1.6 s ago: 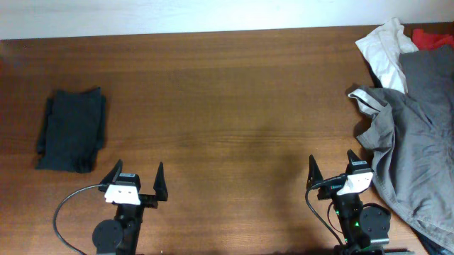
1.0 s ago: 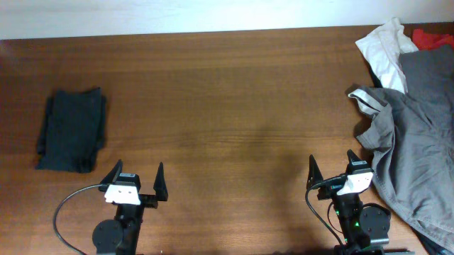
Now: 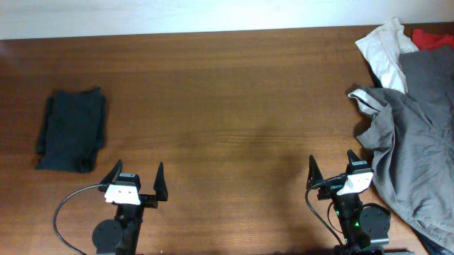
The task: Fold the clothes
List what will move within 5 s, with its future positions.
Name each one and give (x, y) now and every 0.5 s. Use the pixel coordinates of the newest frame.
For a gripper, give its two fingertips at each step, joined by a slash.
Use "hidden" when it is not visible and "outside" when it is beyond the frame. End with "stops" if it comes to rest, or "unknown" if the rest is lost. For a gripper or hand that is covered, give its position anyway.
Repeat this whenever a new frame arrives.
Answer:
grey shorts: (419, 142) (419, 142) (419, 142) (419, 142) (419, 142) (419, 142) (419, 142) (419, 142) (419, 142) (413, 139) (373, 123)
robot's left gripper: (122, 161)/(160, 164) (122, 161)/(160, 164) (122, 161)/(160, 164) (122, 161)/(160, 164) (124, 161)/(162, 165) (118, 159)/(158, 163) (128, 152)/(165, 155) (132, 146)/(168, 148) (133, 143)/(169, 146) (133, 140)/(168, 143) (130, 133)/(166, 135)
robot's right gripper: (312, 156)/(348, 151) (312, 156)/(348, 151) (312, 156)/(348, 151) (312, 156)/(348, 151) (310, 157)/(346, 151) (318, 158)/(356, 153) (320, 133)/(358, 133) (362, 138)/(396, 152) (364, 153)/(379, 159) (366, 156)/(366, 156) (273, 81)/(296, 77)

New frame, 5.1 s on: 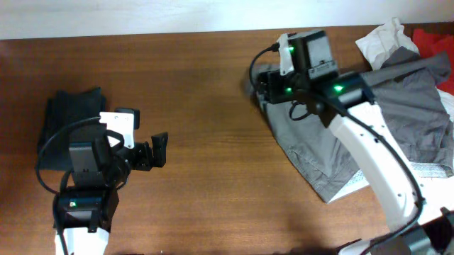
grey shorts: (357, 120) (356, 120) (355, 120) (355, 120) (345, 124) (327, 129) (310, 135) (302, 137) (301, 137) (277, 136) (237, 133)
robot's left gripper: (129, 132)/(166, 135) (156, 135)/(189, 143) (182, 141)/(212, 149) (167, 138)/(198, 141) (167, 138)/(197, 141) (148, 136)/(179, 134) (164, 149)/(192, 147) (197, 173)/(225, 169) (216, 195)/(233, 189) (225, 188)/(225, 188) (143, 126)/(148, 122)
robot's right gripper: (257, 83)/(289, 78) (338, 95)/(379, 103) (323, 146)/(358, 155) (307, 178)/(338, 185) (317, 182)/(317, 182) (252, 174)/(252, 174) (255, 161)/(288, 156) (300, 134)/(336, 139) (307, 136)/(344, 141) stops

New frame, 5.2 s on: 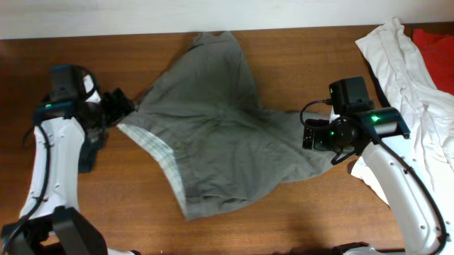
grey shorts: (221, 132) (221, 132) (221, 132) (219, 133) (206, 135) (208, 135) (213, 138) stops
robot's left gripper: (110, 129)/(136, 109) (163, 188)/(189, 176) (189, 209)/(200, 205) (170, 202)/(170, 202) (142, 195)/(142, 195) (141, 196)/(141, 196) (134, 198)/(134, 198) (118, 197)/(129, 189) (118, 136)/(135, 126) (139, 125)/(158, 118) (150, 123)/(167, 116)
robot's right gripper: (308, 138)/(345, 143) (311, 138)/(348, 144) (311, 139)/(348, 144) (312, 143)/(349, 148) (290, 151)/(322, 154) (294, 149)/(295, 149) (320, 157)/(329, 159) (320, 160)/(338, 164) (304, 146)/(323, 151) (291, 110)/(316, 114) (285, 109)/(310, 112)

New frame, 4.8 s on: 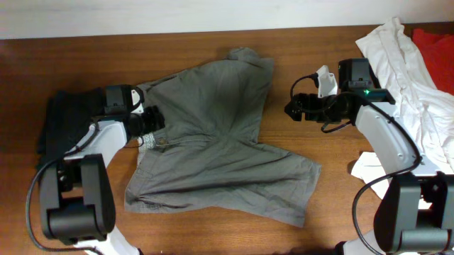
grey shorts: (216, 140) (216, 140) (213, 142) (207, 143) (206, 143) (213, 148) (216, 150) (213, 149) stops
robot's left gripper: (146, 125)/(163, 118) (156, 120)/(171, 113) (164, 125)/(164, 125) (147, 109)/(148, 109) (146, 117)/(146, 117) (146, 119)/(146, 118) (141, 120)/(141, 120) stops
robot's right gripper: (286, 109)/(311, 112) (285, 109)/(310, 112) (285, 105)/(310, 108) (266, 97)/(288, 96) (240, 94)/(260, 90) (243, 106)/(243, 106) (240, 83)/(258, 78) (261, 102)/(282, 99) (246, 99)/(266, 96) (252, 97)/(253, 97) (307, 55)/(321, 56)

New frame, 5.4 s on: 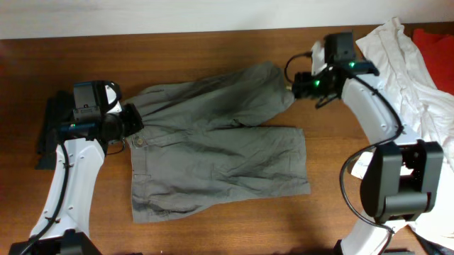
grey shorts: (215, 144) (215, 144) (217, 144) (224, 142) (224, 140) (224, 140) (224, 140) (224, 140) (224, 139) (224, 138) (227, 136)
robot's left gripper: (136, 120)/(136, 120) (135, 120)/(136, 120) (136, 120)/(136, 120) (152, 106)/(153, 106) (131, 121)/(154, 112) (131, 168)/(157, 158) (138, 183)/(164, 172) (140, 210)/(167, 198) (146, 215)/(165, 206) (157, 207)/(158, 206) (145, 196)/(146, 196)
robot's right gripper: (293, 89)/(313, 89) (284, 93)/(305, 92) (294, 105)/(294, 105) (323, 101)/(324, 101) (337, 108)/(358, 114) (312, 142)/(333, 149) (304, 169)/(324, 177) (292, 196)/(313, 203) (295, 204)/(299, 206) (302, 195)/(303, 195) (329, 180)/(329, 180)

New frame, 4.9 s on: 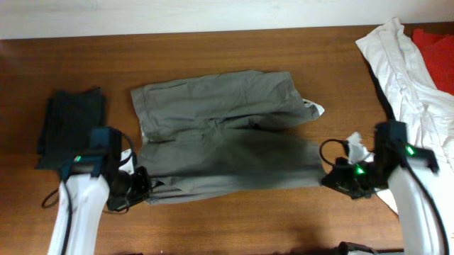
grey shorts: (226, 136) (233, 138) (238, 138) (230, 136) (226, 134) (223, 132) (222, 132) (222, 130) (221, 128) stops
robot's left gripper: (146, 197)/(147, 197) (134, 189)/(136, 188) (136, 146)/(137, 145) (132, 127)/(135, 125) (116, 147)/(137, 137) (110, 131)/(134, 120) (134, 137)/(155, 128) (143, 154)/(163, 145) (143, 156)/(161, 149) stops
robot's right gripper: (325, 182)/(325, 182) (351, 168)/(351, 168) (341, 100)/(341, 100) (300, 89)/(300, 89) (308, 96)/(326, 99) (298, 106)/(317, 105) (282, 102)/(302, 97) (282, 89)/(282, 89) (294, 62)/(294, 62) (294, 86)/(313, 85) (268, 121)/(273, 120)

